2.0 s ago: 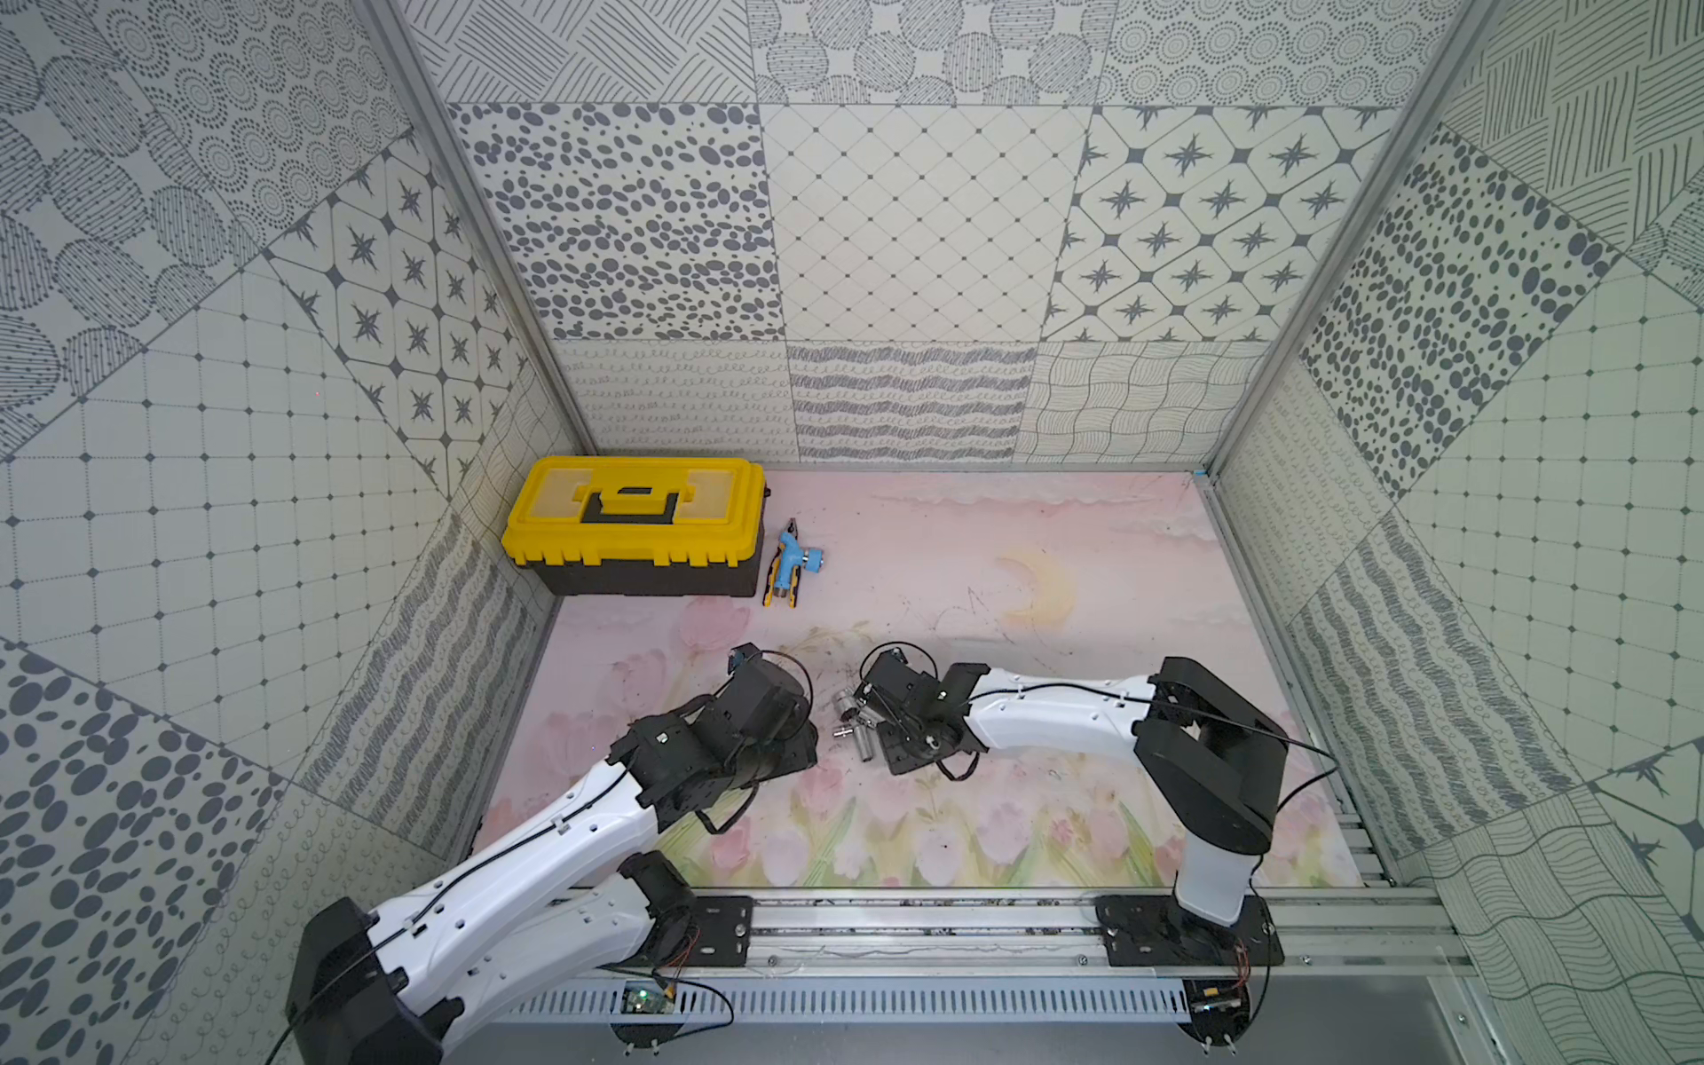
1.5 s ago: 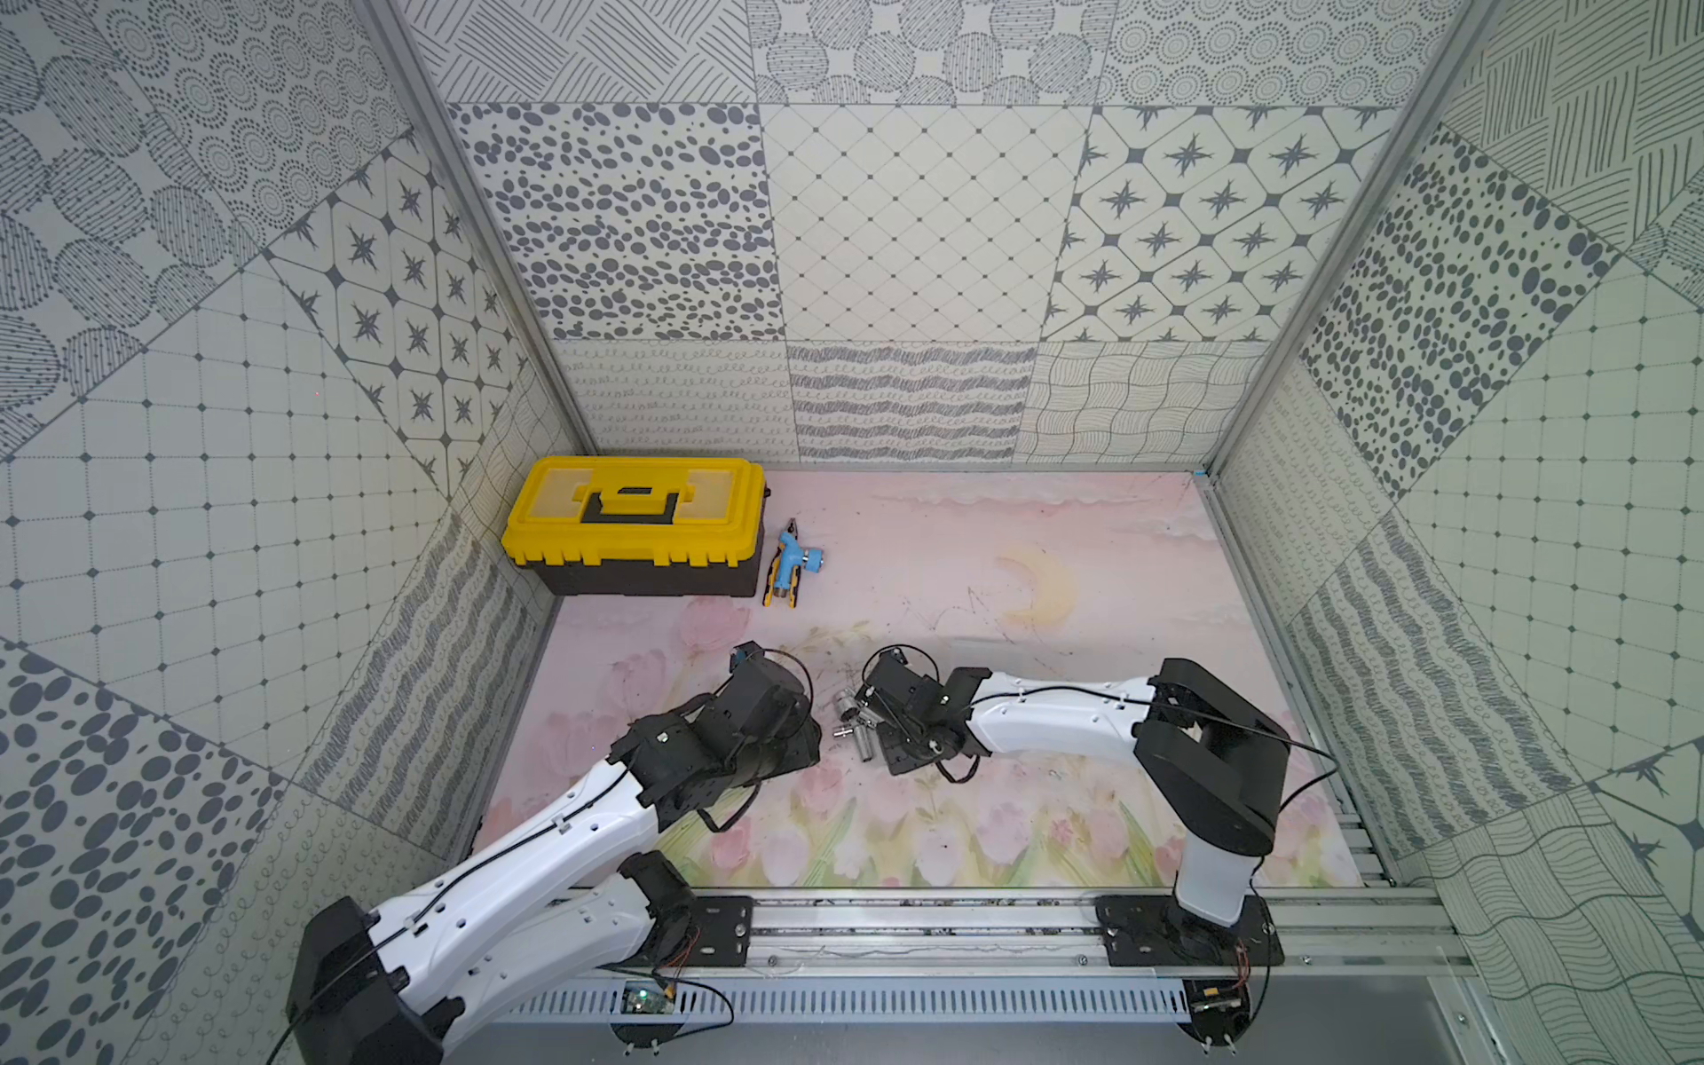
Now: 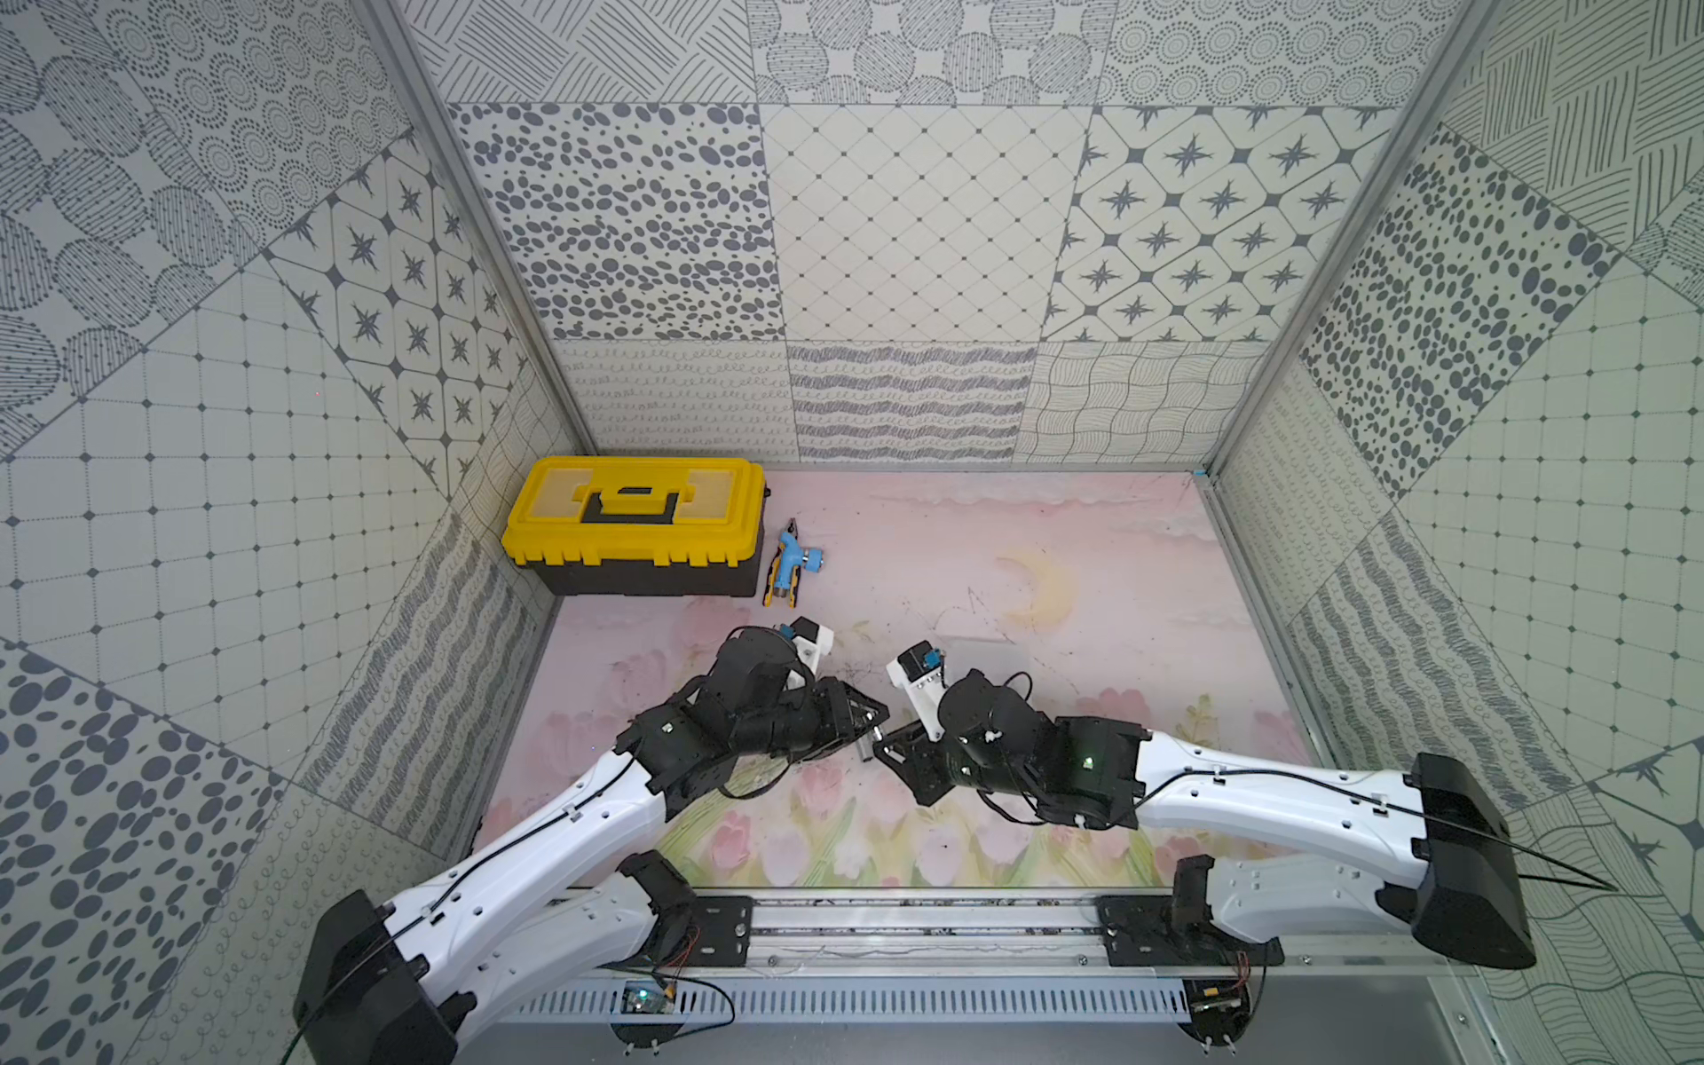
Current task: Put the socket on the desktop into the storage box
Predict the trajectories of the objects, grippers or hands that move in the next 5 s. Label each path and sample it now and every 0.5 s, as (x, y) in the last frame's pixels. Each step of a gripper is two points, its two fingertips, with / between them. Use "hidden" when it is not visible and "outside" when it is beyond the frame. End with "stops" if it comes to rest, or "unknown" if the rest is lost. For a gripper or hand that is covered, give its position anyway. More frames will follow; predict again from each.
small silver metal socket: (876, 735) (887, 729) (897, 719) (900, 716) (921, 700) hidden hidden hidden hidden hidden hidden
robot's right gripper: (875, 748)/(885, 741) (889, 733)/(912, 724) (901, 728)/(912, 724) (901, 728)/(905, 726) (925, 718)/(933, 718) (981, 693)/(994, 694) (995, 698)/(1009, 698) (974, 711)/(987, 708) (958, 727)/(971, 723) (951, 736)/(963, 732) (971, 726)/(984, 723)

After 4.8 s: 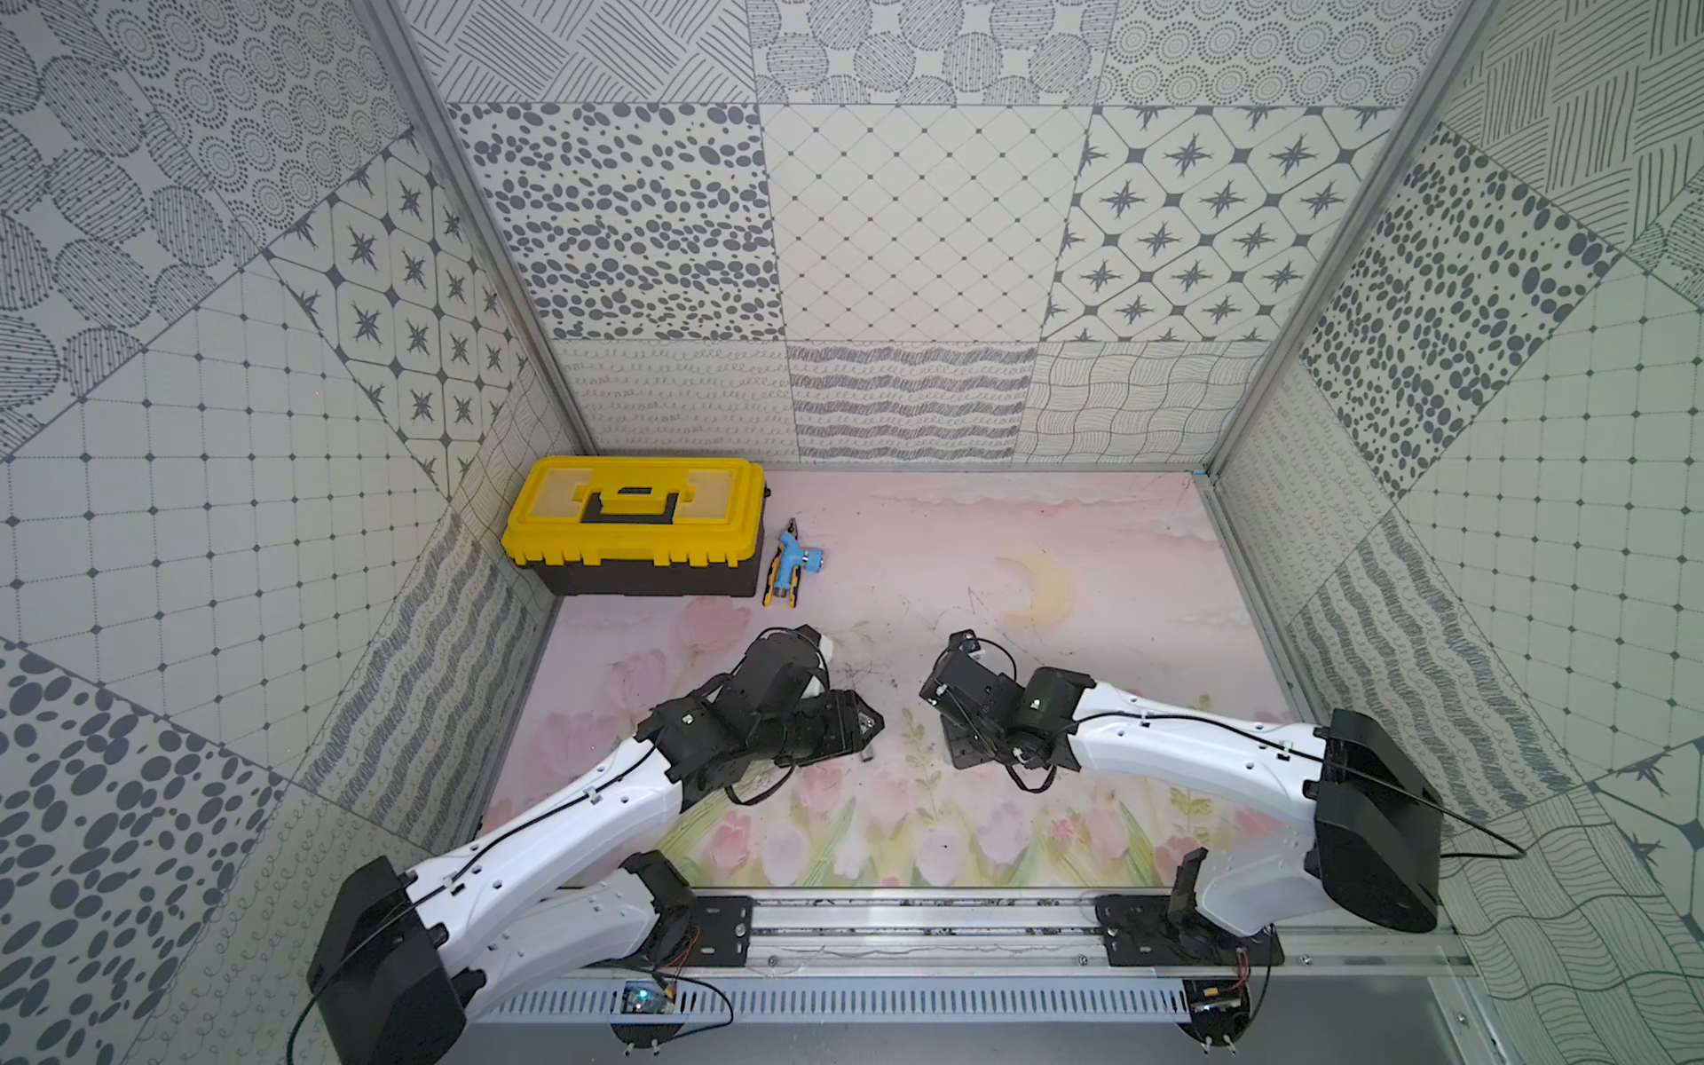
robot's left gripper: (852, 727)/(881, 719) (852, 730)/(882, 722) (895, 702)/(916, 695) (924, 690)/(938, 684) (938, 682)/(952, 676) (916, 673)/(936, 666) (848, 700)/(873, 694) (822, 733)/(849, 726) (817, 736)/(846, 728) (802, 737)/(834, 727) (769, 746)/(800, 731)
robot's right gripper: (963, 728)/(976, 725) (966, 725)/(979, 723) (988, 715)/(1002, 714) (994, 712)/(1007, 711) (990, 703)/(1010, 702) (1008, 685)/(1066, 690) (1011, 688)/(1063, 703) (992, 674)/(1035, 684) (984, 674)/(1026, 682) (945, 695)/(988, 684) (878, 750)/(915, 735)

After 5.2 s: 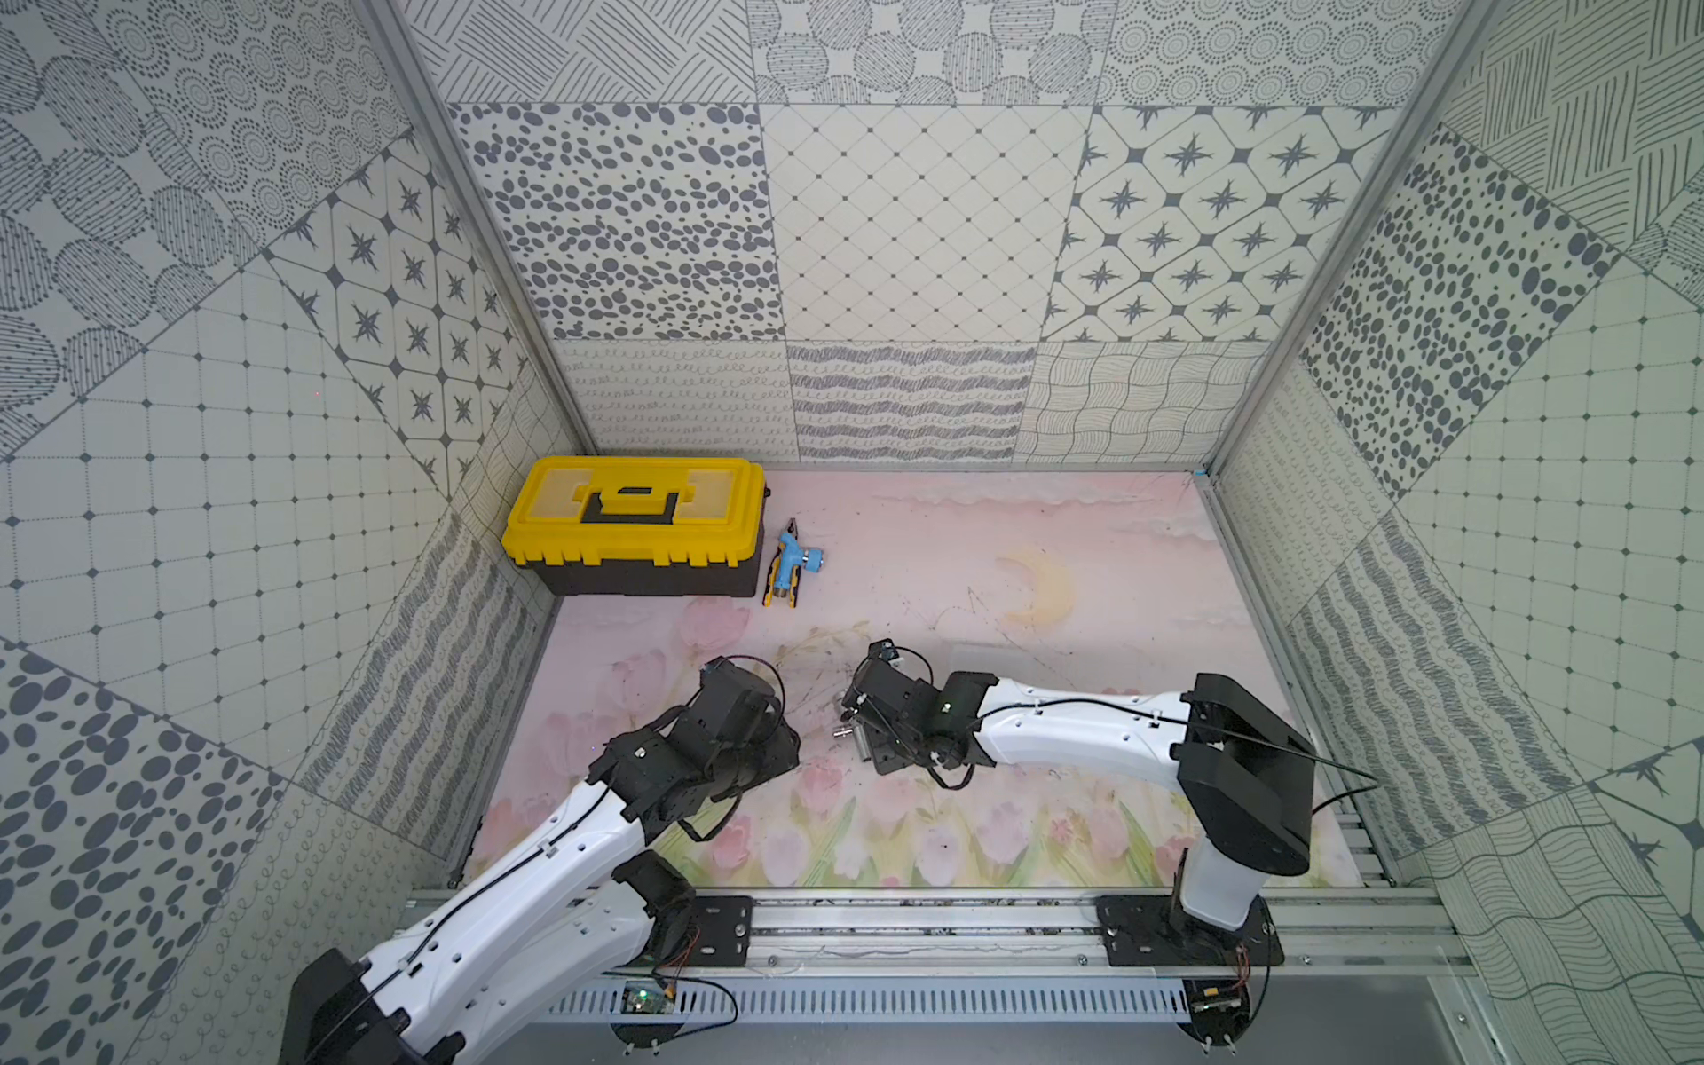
small silver metal socket: (849, 711) (849, 711) hidden hidden hidden hidden hidden hidden (911, 720) stops
robot's left gripper: (767, 751)/(798, 736) (771, 760)/(800, 746) (777, 757)/(805, 743) (777, 758)/(804, 744) (777, 759)/(805, 745) (779, 761)/(806, 746) (782, 760)/(809, 746) (799, 741)/(826, 725) (861, 721)/(884, 705) (902, 720)/(920, 709) (913, 716)/(919, 712)
robot's right gripper: (875, 739)/(907, 728) (871, 731)/(899, 721) (866, 722)/(891, 712) (866, 726)/(888, 716) (859, 726)/(886, 714) (861, 727)/(881, 717) (863, 727)/(874, 721) (883, 721)/(895, 715) (910, 732)/(919, 726) stops

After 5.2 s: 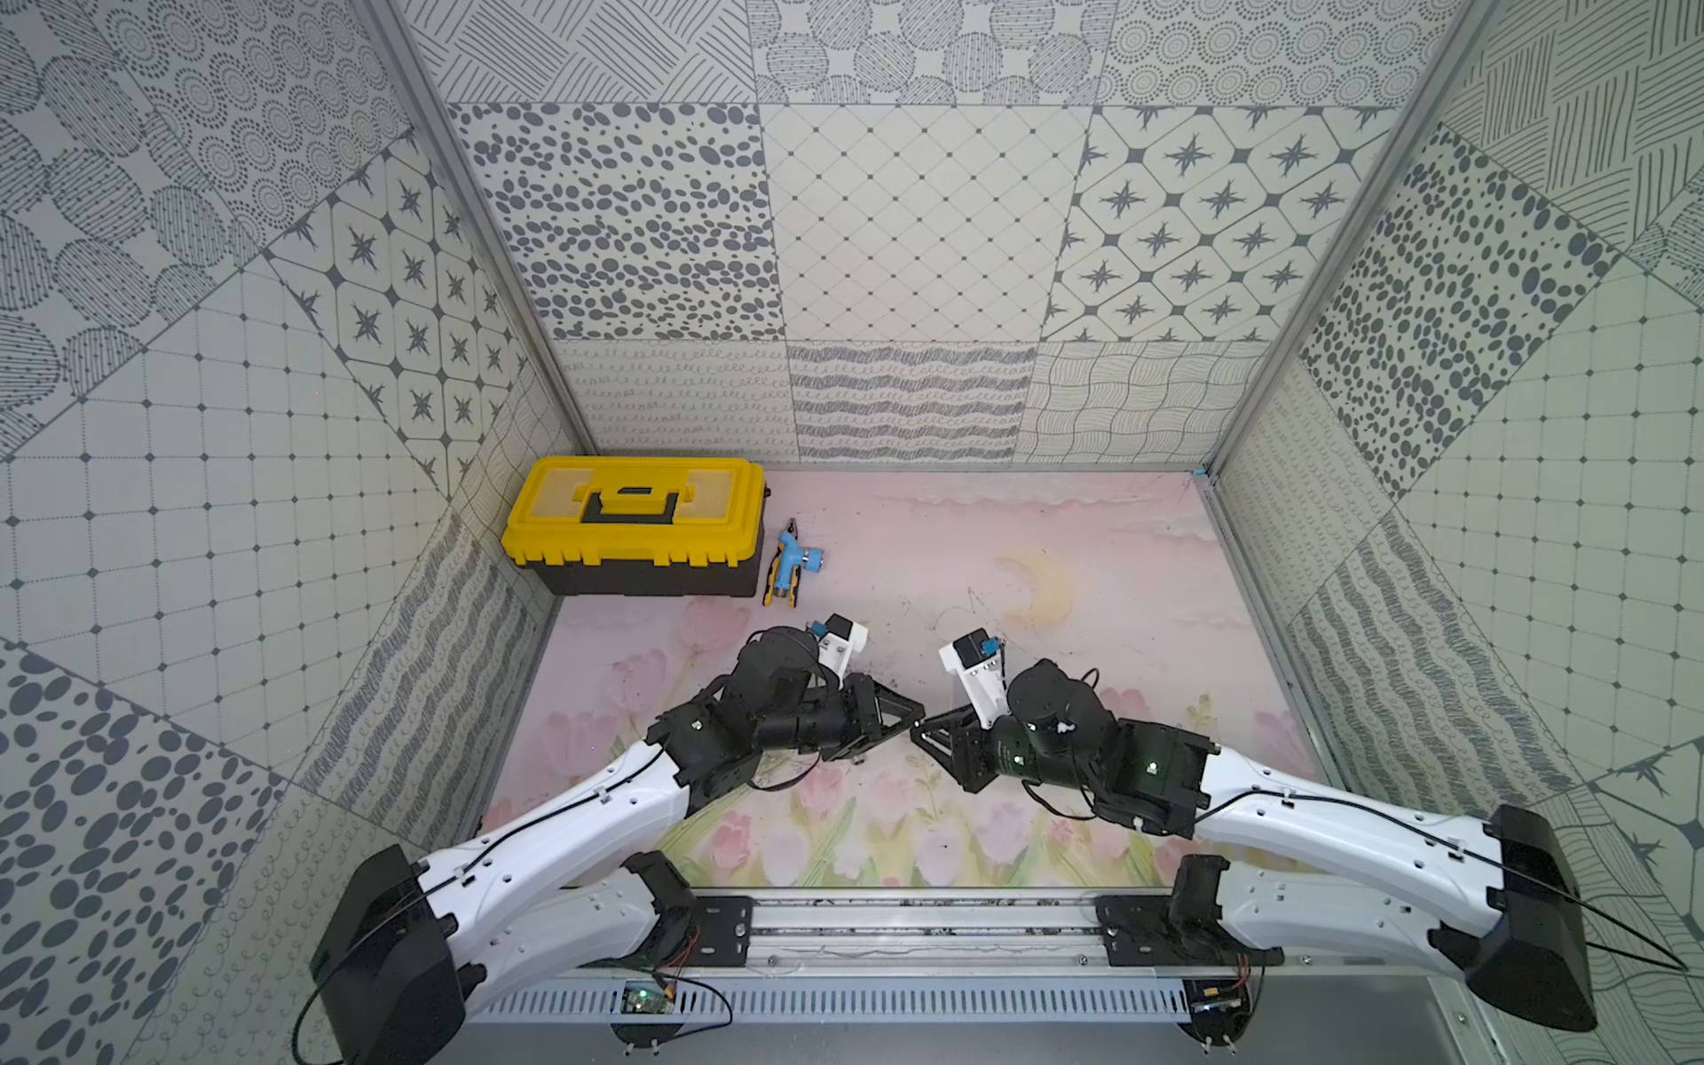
small silver metal socket: (916, 722) (919, 719) (924, 717) (929, 716) (937, 700) (989, 698) hidden hidden hidden hidden hidden
robot's left gripper: (914, 715)/(920, 712) (913, 705)/(917, 702) (924, 707)/(928, 704) (924, 709)/(928, 706) (918, 706)/(928, 698) (883, 700)/(905, 691) (851, 714)/(878, 704) (821, 724)/(851, 712) (811, 737)/(841, 725) stops
robot's right gripper: (911, 733)/(922, 727) (938, 727)/(954, 719) (933, 731)/(942, 726) (924, 731)/(928, 729) (935, 718)/(940, 717) (1003, 699)/(1014, 699) (1013, 708)/(1025, 708) (1006, 715)/(1018, 713) stops

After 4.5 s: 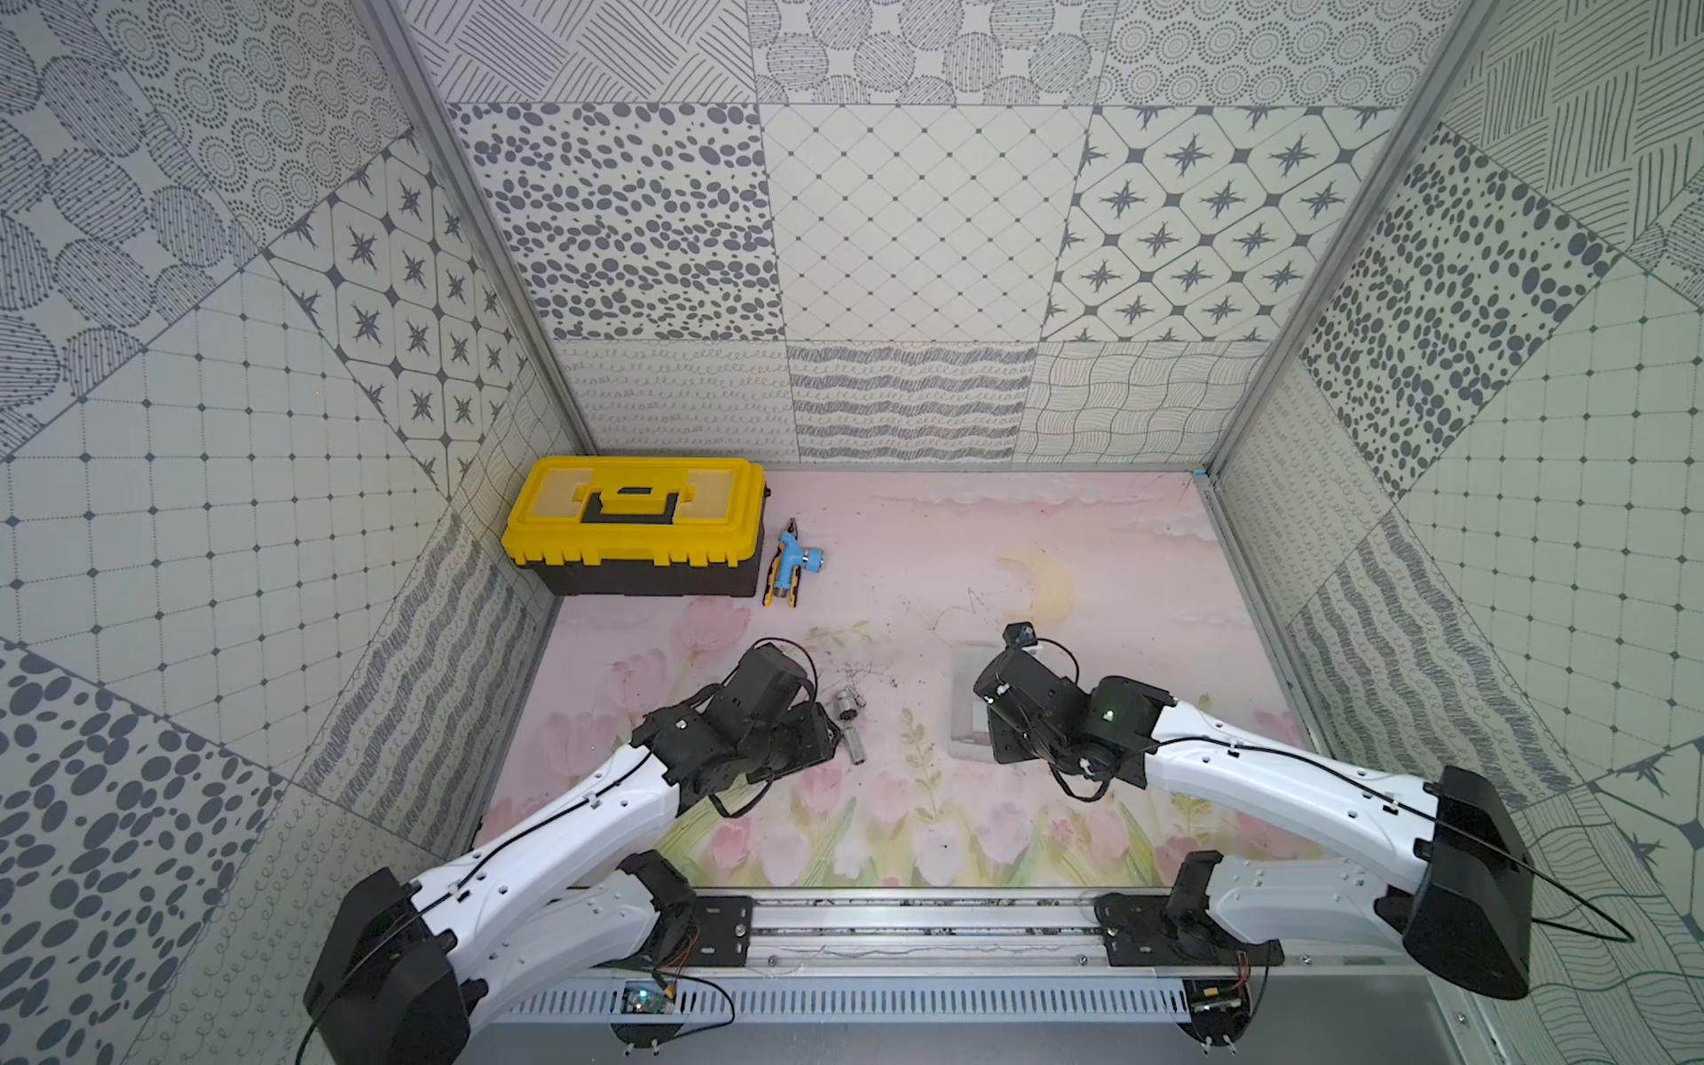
robot's right gripper: (1003, 719)/(1014, 718) (998, 716)/(1010, 714) (995, 712)/(1007, 710) (984, 711)/(1010, 706) (925, 710)/(952, 701) (891, 712)/(918, 703) (880, 700)/(906, 692) (859, 698)/(884, 689) (855, 700)/(877, 691) stops

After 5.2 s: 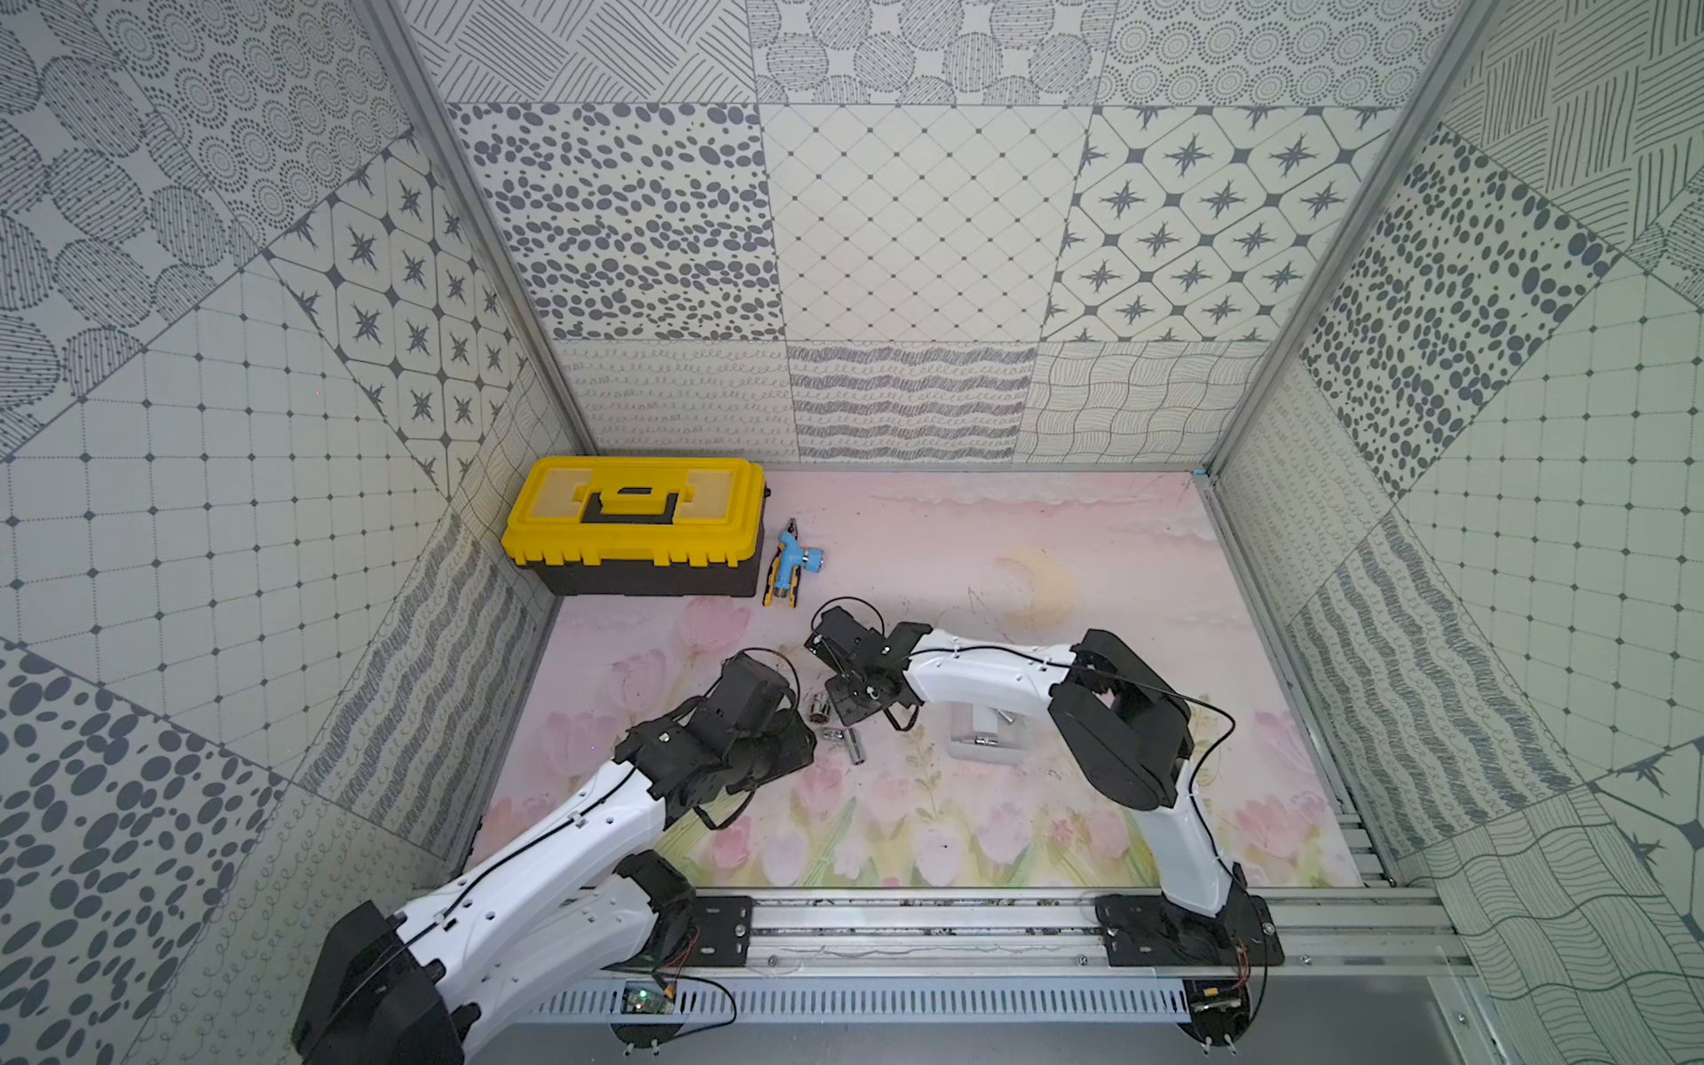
small silver metal socket: hidden hidden hidden (897, 687) (904, 694) (908, 709) (908, 714) (916, 716) (926, 708) (932, 704) (938, 699)
robot's left gripper: (784, 748)/(814, 734) (777, 736)/(809, 721) (772, 711)/(801, 695) (784, 678)/(809, 662) (873, 700)/(895, 688) (898, 707)/(915, 697) (904, 706)/(908, 703) (910, 700)/(913, 697) (926, 692)/(928, 689) stops
robot's right gripper: (848, 699)/(862, 692) (845, 705)/(860, 697) (870, 711)/(876, 709) (894, 705)/(899, 702) (908, 706)/(912, 704) (904, 721)/(909, 719) (906, 729)/(910, 726) (925, 727)/(942, 719) stops

